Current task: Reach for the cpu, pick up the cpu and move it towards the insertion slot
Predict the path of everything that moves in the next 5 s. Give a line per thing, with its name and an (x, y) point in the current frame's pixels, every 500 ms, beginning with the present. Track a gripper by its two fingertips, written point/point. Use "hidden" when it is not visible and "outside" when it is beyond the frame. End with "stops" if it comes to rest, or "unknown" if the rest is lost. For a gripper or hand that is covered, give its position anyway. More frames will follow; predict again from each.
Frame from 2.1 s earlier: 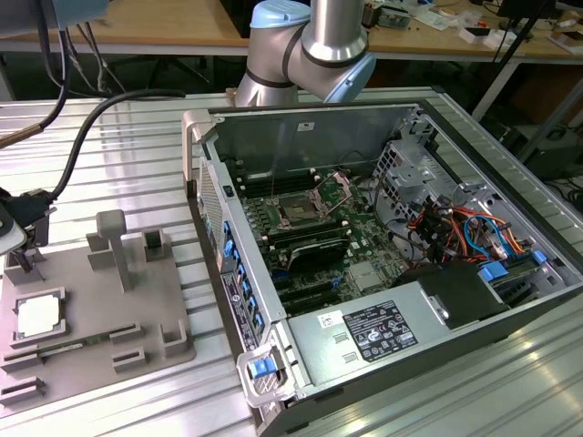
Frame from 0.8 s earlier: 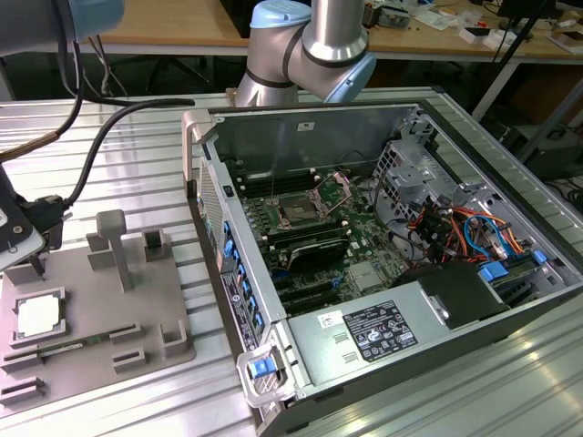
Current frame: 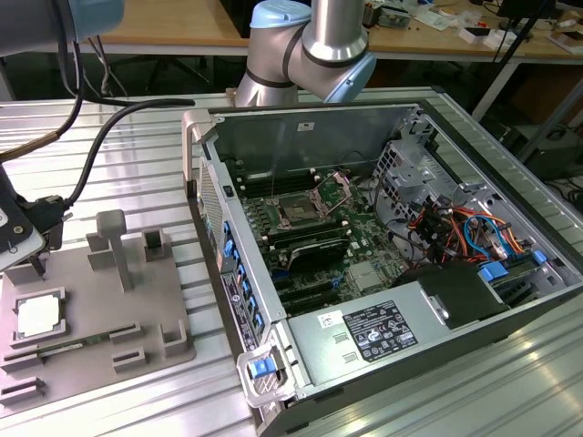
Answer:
gripper: (41, 270)/outside (41, 270)/outside (43, 272)/outside (61, 290)/(10, 301) (61, 290)/(10, 301) (60, 295)/(10, 306) (65, 297)/(9, 309) (67, 303)/(12, 315) (68, 309)/(13, 322) stops

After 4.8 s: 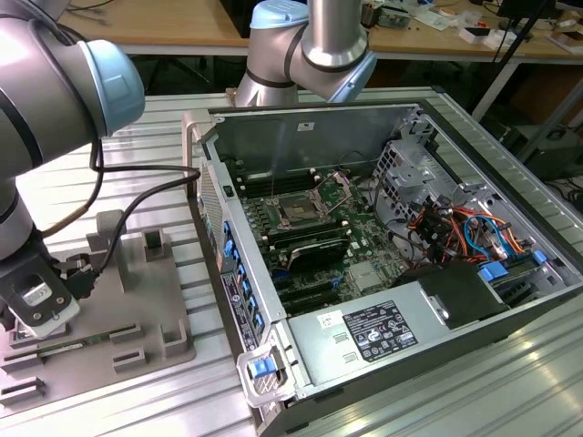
gripper: (70, 311)/(17, 324) (70, 312)/(17, 324) (70, 312)/(18, 324) (67, 313)/(22, 324) (65, 314)/(24, 323) (64, 312)/(22, 322) (63, 310)/(21, 320) (61, 308)/(19, 318) stops

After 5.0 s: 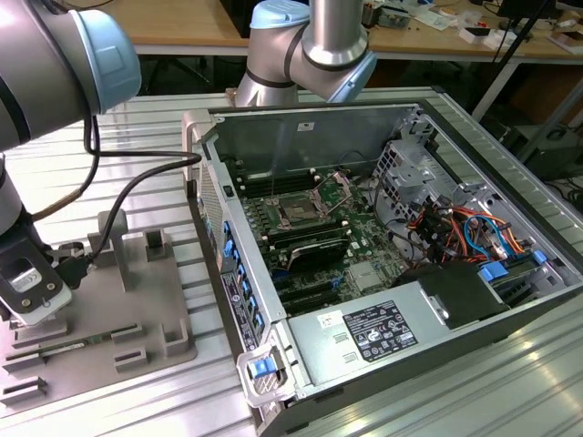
silver square CPU: (34, 309) (31, 306) (30, 305) (30, 304) (29, 303) (27, 301) (25, 298) (23, 296) (22, 294) (20, 291) (19, 289)
gripper: (59, 305)/(16, 315) (57, 302)/(13, 312) (55, 299)/(11, 309) (55, 299)/(11, 309) (55, 298)/(10, 308) (53, 296)/(8, 306) (51, 294)/(6, 304) (50, 292)/(4, 301) (49, 290)/(2, 299) (47, 288)/(0, 298) (46, 286)/outside

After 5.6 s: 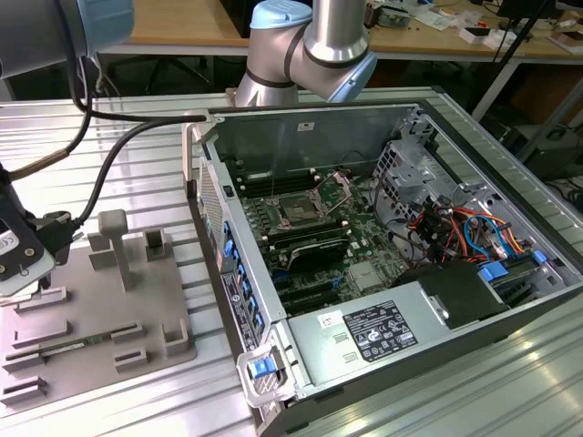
silver square CPU: (17, 286) (15, 283) (14, 281) (14, 281) (14, 281) (10, 276) (8, 273) (7, 271) (6, 271) stops
gripper: (45, 284)/outside (43, 281)/outside (42, 280)/outside (42, 280)/outside (42, 279)/outside (39, 276)/outside (37, 272)/outside stops

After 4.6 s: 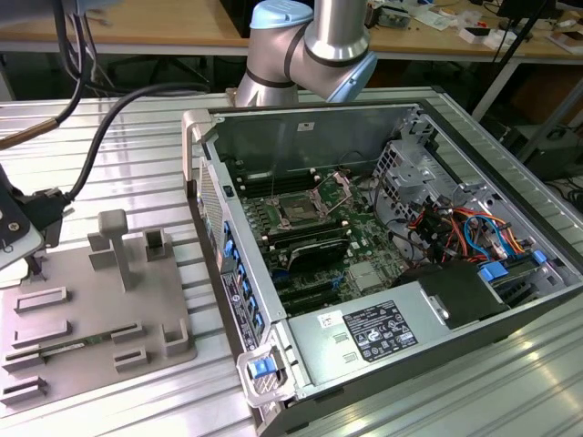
silver square CPU: (5, 269) (4, 267) (4, 266) (3, 265) (3, 264) (2, 263) (1, 260) (0, 254) stops
gripper: (35, 269)/outside (34, 268)/outside (34, 267)/outside (33, 266)/outside (32, 265)/outside (32, 265)/outside (31, 262)/outside (28, 257)/outside stops

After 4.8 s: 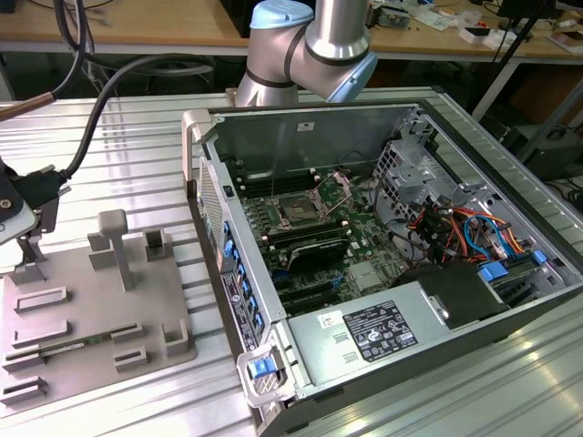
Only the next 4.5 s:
silver square CPU: (1, 253) (0, 247) (0, 240) (0, 230) (0, 226) (0, 223) (0, 221) (0, 218) (2, 216) (8, 215)
gripper: (31, 257)/outside (29, 252)/outside (25, 245)/outside (19, 237)/outside (15, 231)/outside (12, 225)/outside (12, 224)/outside (16, 224)/outside (29, 222)/outside (43, 220)/outside

